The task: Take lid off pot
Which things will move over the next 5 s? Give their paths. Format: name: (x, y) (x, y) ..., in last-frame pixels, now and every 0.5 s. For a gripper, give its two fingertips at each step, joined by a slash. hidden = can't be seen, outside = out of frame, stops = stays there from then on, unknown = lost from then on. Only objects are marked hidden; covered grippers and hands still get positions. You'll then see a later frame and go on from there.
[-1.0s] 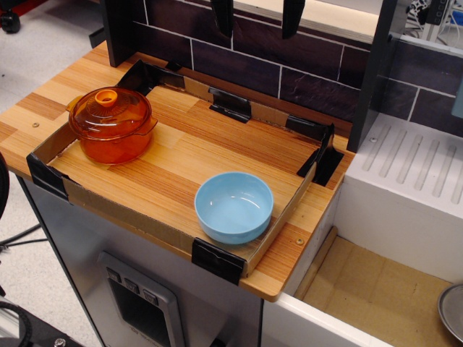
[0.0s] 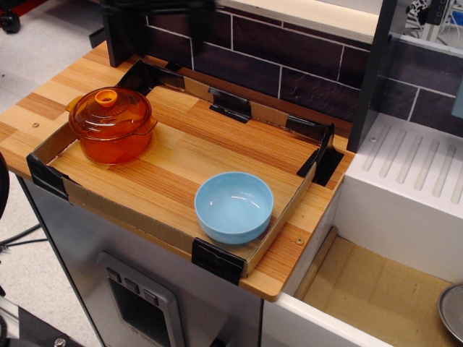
transparent orange lid: (110, 113) (110, 113) (110, 113) (112, 113) (121, 111) (117, 98) (143, 66) (178, 70) (221, 98) (219, 119) (220, 141)
transparent orange pot: (113, 128) (113, 128) (113, 128) (115, 128) (123, 126) (119, 123) stops
black robot gripper: (139, 51)/(198, 51) (89, 66)/(143, 66) (75, 88)/(126, 89) (88, 106)/(136, 107) (102, 109)/(130, 109) (98, 91)/(124, 91) (124, 60)/(152, 58) (162, 65)/(190, 63) (207, 93)/(235, 93) (206, 116)/(234, 116) (201, 138)/(239, 138)

